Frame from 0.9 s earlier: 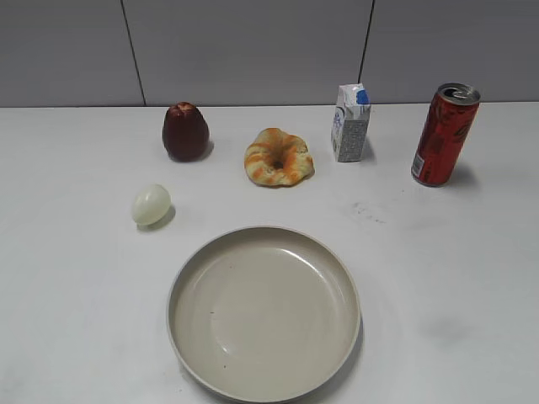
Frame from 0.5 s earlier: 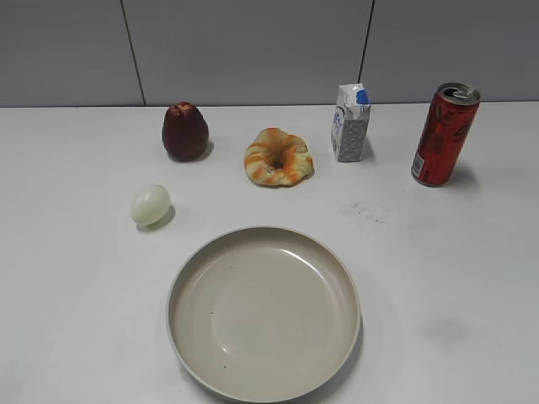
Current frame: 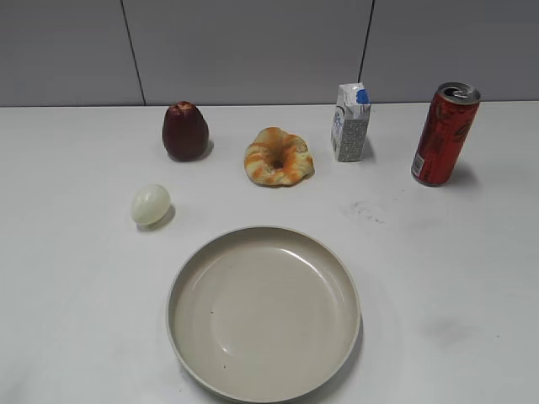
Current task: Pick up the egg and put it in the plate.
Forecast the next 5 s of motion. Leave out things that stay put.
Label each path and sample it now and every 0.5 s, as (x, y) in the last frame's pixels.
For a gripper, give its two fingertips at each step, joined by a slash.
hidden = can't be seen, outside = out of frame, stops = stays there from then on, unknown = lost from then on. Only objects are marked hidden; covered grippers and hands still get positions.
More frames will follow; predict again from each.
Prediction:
white egg: (151, 205) (151, 205) (151, 205) (151, 205) (155, 196) (195, 198) (286, 293) (302, 315) (302, 315) (301, 308) (301, 308)
robot's left gripper: outside outside/(7, 165) (132, 162)/(167, 180) (143, 212)/(173, 231) (144, 215)/(167, 229) (207, 193)/(231, 211) (296, 300)/(318, 333) (276, 295)/(309, 341) (127, 174)/(165, 188) outside/(25, 160) outside

